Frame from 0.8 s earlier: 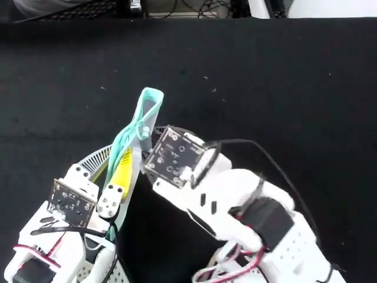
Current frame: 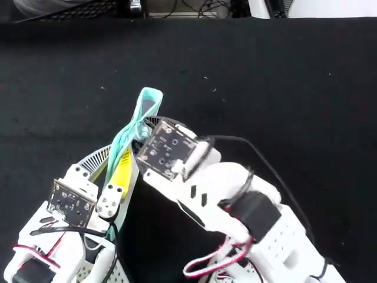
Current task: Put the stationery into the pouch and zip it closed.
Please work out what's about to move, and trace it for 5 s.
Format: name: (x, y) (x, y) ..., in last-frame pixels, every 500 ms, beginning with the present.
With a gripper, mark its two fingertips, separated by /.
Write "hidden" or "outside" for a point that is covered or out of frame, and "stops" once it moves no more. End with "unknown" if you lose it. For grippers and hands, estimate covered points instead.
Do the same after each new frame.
translucent pouch with mint trim: (130, 161) (128, 161) (128, 161) (131, 160) (133, 158) (136, 157) (138, 157) (138, 157) (126, 148) (110, 136) (95, 125)
left gripper: (122, 144)/(129, 147) (120, 144)/(127, 148) (121, 146)/(128, 150) (123, 148)/(129, 152) (125, 150)/(131, 155) (126, 151)/(131, 156) (127, 151)/(132, 156) (126, 151)/(131, 156) (116, 142)/(122, 146) (103, 129)/(110, 133) (90, 117)/(98, 120)
right gripper: (143, 120)/(134, 142) (144, 120)/(141, 127) (150, 106)/(148, 112) (156, 100)/(154, 105) (162, 93)/(160, 98) (177, 86)/(175, 89) (183, 84)/(181, 88) (192, 83)/(189, 88) (205, 106)/(201, 110) (219, 135)/(215, 139) (234, 164)/(228, 167)

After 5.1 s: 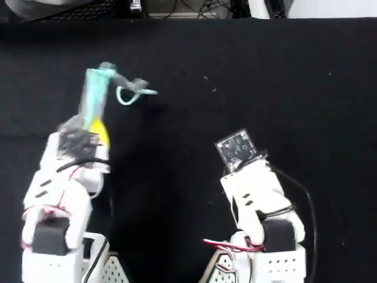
translucent pouch with mint trim: (92, 123) (131, 140) (140, 152) (150, 163) (160, 175) stops
left gripper: (87, 114)/(96, 118) (143, 118)/(151, 122) (117, 133)/(128, 137) (90, 148)/(105, 152) (64, 163)/(82, 166) (77, 175)/(90, 179) (80, 179)/(88, 181) stops
right gripper: (237, 170)/(231, 173) (234, 175)/(228, 177) (234, 175)/(228, 177) (234, 175)/(228, 177) (234, 175)/(228, 177) (234, 178)/(228, 180) (243, 180)/(236, 181) (249, 180)/(242, 180) stops

